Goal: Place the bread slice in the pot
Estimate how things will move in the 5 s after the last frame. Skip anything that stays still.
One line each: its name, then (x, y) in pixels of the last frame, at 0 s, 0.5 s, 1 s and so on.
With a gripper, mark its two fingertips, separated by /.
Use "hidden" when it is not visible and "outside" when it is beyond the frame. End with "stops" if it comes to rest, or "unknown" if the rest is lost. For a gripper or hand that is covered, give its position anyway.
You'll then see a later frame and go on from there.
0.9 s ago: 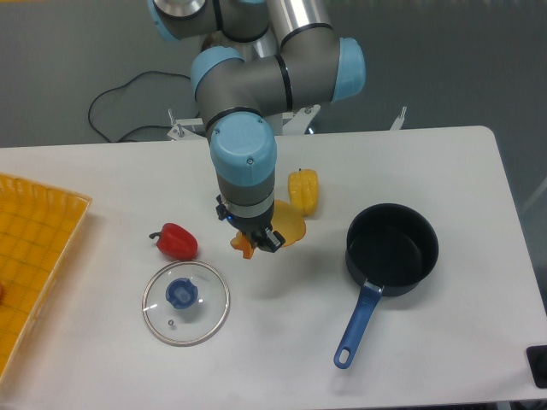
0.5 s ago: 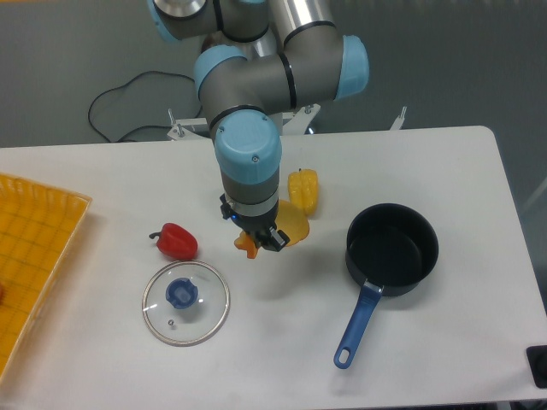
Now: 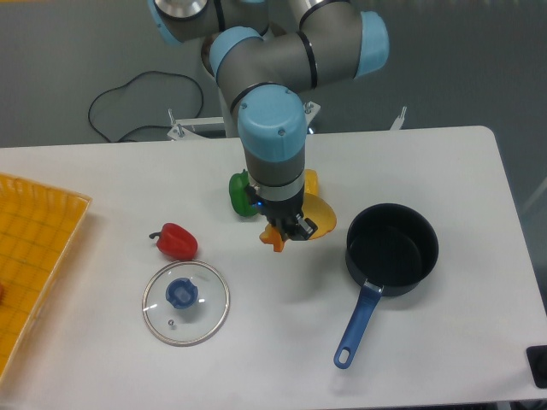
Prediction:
bread slice: (299, 223) (330, 217) (364, 215) (396, 224) (407, 233) (409, 236) (405, 239) (402, 241) (400, 242) (394, 249) (390, 255)
gripper: (283, 231)/(283, 231) (313, 226)/(313, 226) (348, 220)/(348, 220) (382, 238)/(382, 238) (396, 243)/(396, 243) (393, 247)/(393, 247) (391, 249)/(391, 249) (388, 250)/(388, 250) (388, 252)/(386, 251) (403, 266)/(367, 234) (404, 266)/(368, 235)

